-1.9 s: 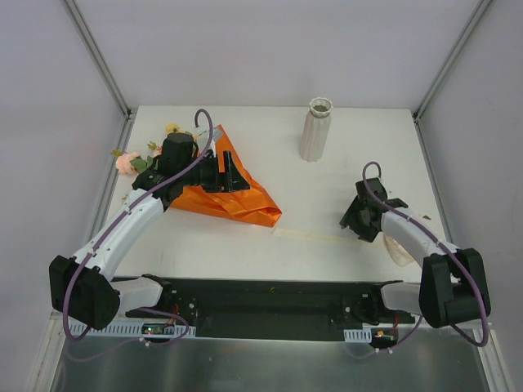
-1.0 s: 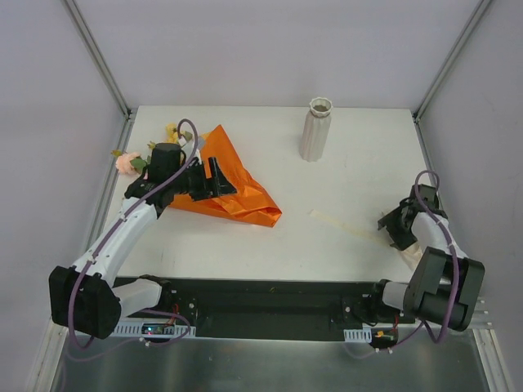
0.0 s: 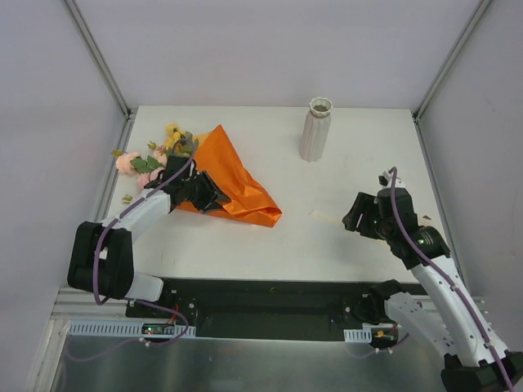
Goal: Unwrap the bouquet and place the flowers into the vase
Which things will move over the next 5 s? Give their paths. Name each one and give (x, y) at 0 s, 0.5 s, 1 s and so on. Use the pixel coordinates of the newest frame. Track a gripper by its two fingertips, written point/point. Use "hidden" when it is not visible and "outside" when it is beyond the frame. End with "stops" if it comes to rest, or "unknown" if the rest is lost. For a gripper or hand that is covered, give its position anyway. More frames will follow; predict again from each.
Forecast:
orange wrapping paper: (224, 185) (230, 182) (240, 170) (240, 173) (238, 178) (232, 189) (232, 192) (232, 192) (234, 193) (241, 197) (245, 199)
robot's left gripper: (224, 205)/(230, 199) (262, 153)/(278, 142) (222, 169)/(246, 166) (194, 183)/(220, 180) (182, 165)/(211, 163) (206, 194)/(231, 187) (232, 220)/(254, 210) (264, 215)/(285, 211) (278, 225)/(298, 224) (291, 235)/(312, 237) (263, 207)/(283, 204)
robot's right gripper: (345, 219)/(363, 224) (347, 224)/(365, 228) (289, 214)/(307, 211) (240, 188)/(255, 186) (215, 237)/(229, 227) (248, 242)/(265, 228) (303, 242)/(325, 234) (337, 227)/(363, 233) (347, 224)/(347, 224) (350, 228)/(350, 228) (391, 243)/(392, 244)

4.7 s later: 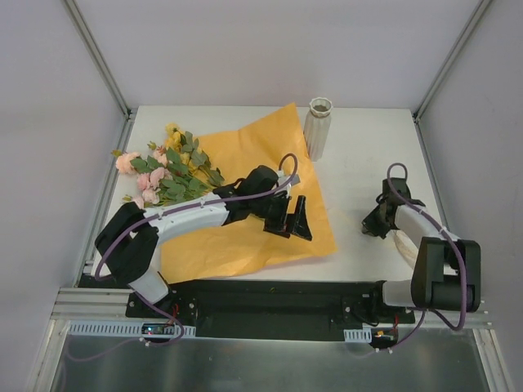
pink rose stem: (185, 187) (185, 187) (185, 187) (185, 187) (184, 186) (183, 180) (186, 161) (215, 143) (239, 150) (263, 157) (270, 159)
robot's left gripper: (291, 234)/(311, 236) (222, 192)/(242, 180) (208, 198)/(221, 181) (207, 195)/(215, 184) (208, 197)/(212, 191) (207, 187)/(208, 186) (199, 175)/(199, 174) (253, 181)/(254, 181) (268, 199)/(269, 200) stops
robot's right gripper: (366, 231)/(366, 231) (377, 216)/(388, 224) (355, 228)/(369, 233) (355, 230)/(368, 235) (354, 230)/(368, 235) (354, 231)/(368, 236) (351, 232)/(365, 237) (320, 226)/(332, 223) (279, 189)/(288, 183) (264, 181)/(270, 178) (262, 179)/(262, 179)

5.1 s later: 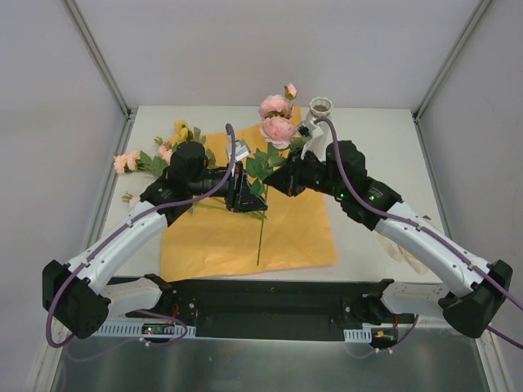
orange wrapping paper: (245, 199) (245, 199) (245, 199) (245, 199) (245, 199) (245, 199) (245, 199) (245, 199) (246, 198) (251, 190) (251, 190)
pink rose stem: (270, 159) (375, 68) (369, 35) (357, 34) (342, 50) (333, 72) (333, 81) stops
robot's left gripper: (265, 199)/(268, 204) (232, 181)/(250, 188) (229, 181)/(248, 187) (230, 183)/(248, 189) (229, 182)/(248, 188) (229, 182)/(247, 188) (221, 179)/(240, 182) (195, 200)/(213, 188) (205, 219)/(212, 203) (209, 207)/(211, 198) (204, 201)/(206, 190)
robot's right gripper: (265, 178)/(265, 178) (352, 92)/(352, 92) (364, 35)/(364, 35) (355, 36)/(355, 36) (342, 46)/(342, 46) (320, 78)/(348, 76) (313, 157)/(344, 154) (297, 234)/(326, 229) (317, 228)/(345, 228) (328, 230)/(356, 233) (323, 231)/(352, 233)

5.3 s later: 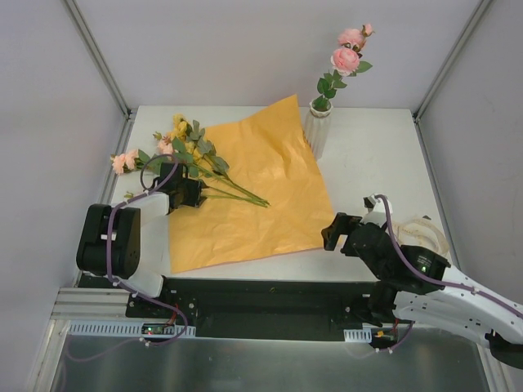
pale blush rose stem: (186, 197) (185, 190) (185, 184) (206, 168) (243, 146) (255, 149) (258, 155) (258, 157) (318, 105) (365, 58) (371, 41)
robot's left gripper: (204, 196)/(206, 187) (203, 199)/(205, 193) (202, 193)/(203, 192) (197, 177)/(198, 176) (248, 167)/(249, 167) (256, 190)/(256, 191) (257, 192)/(258, 193) (258, 194)/(258, 194) (243, 184)/(254, 195) (233, 180)/(248, 189) (234, 180)/(248, 189)
robot's right gripper: (324, 231)/(353, 233) (323, 231)/(352, 233) (323, 232)/(351, 234) (323, 231)/(352, 232) (298, 222)/(327, 214) (266, 182)/(291, 170) (252, 171)/(273, 162) (250, 168)/(256, 166) (289, 142)/(289, 142) (374, 54)/(374, 54) (362, 36)/(363, 36)

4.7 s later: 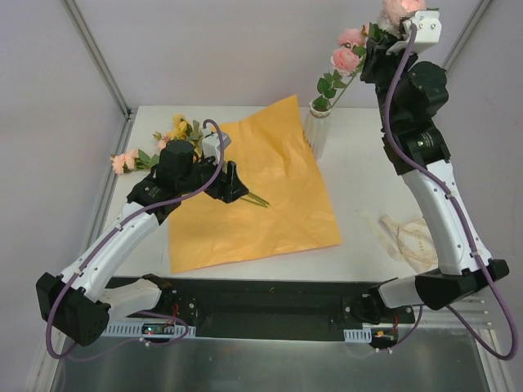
pale blush rose stem: (381, 39) (362, 42) (346, 53) (327, 79) stops
peach rose stem: (175, 176) (175, 176) (175, 176) (175, 176) (175, 176) (175, 176) (175, 176) (175, 176) (175, 176) (174, 176) (165, 165)
robot's left gripper: (234, 180)/(248, 189) (234, 180)/(248, 189) (233, 180)/(248, 189) (233, 181)/(248, 190) (226, 179)/(241, 183) (221, 183)/(235, 180) (216, 199)/(227, 186) (213, 190)/(217, 177) (210, 190)/(213, 183) (212, 185)/(213, 182) (204, 179)/(204, 178)
robot's right gripper: (372, 39)/(372, 39) (357, 36)/(357, 36) (346, 44)/(347, 44) (323, 59)/(353, 56) (328, 110)/(360, 109) (306, 227)/(331, 222) (336, 234)/(363, 232) (347, 236)/(373, 237) stops

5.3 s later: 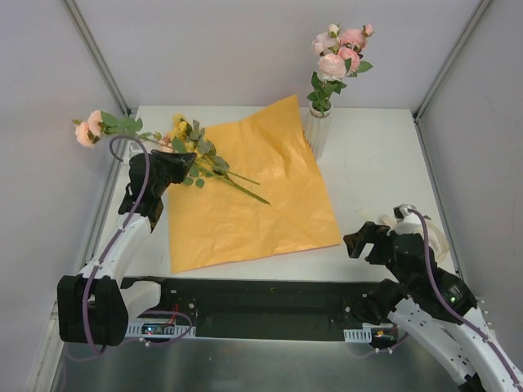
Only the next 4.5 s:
peach rose stem: (150, 144) (193, 90) (218, 98) (244, 106) (270, 114) (337, 84) (410, 33) (397, 25) (385, 26) (373, 28)
robot's left gripper: (194, 154)/(194, 153) (222, 143)/(223, 142) (259, 180)/(260, 181) (264, 186)/(264, 187) (263, 189)/(263, 190) (252, 184)/(265, 197) (251, 183)/(267, 199) stops
robot's right gripper: (346, 237)/(373, 239) (332, 228)/(361, 227) (287, 182)/(312, 172) (261, 149)/(278, 144) (265, 143)/(265, 143) (322, 108)/(322, 108) (402, 34)/(402, 34) (390, 23)/(390, 23) (377, 26)/(377, 26) (365, 36)/(365, 36)

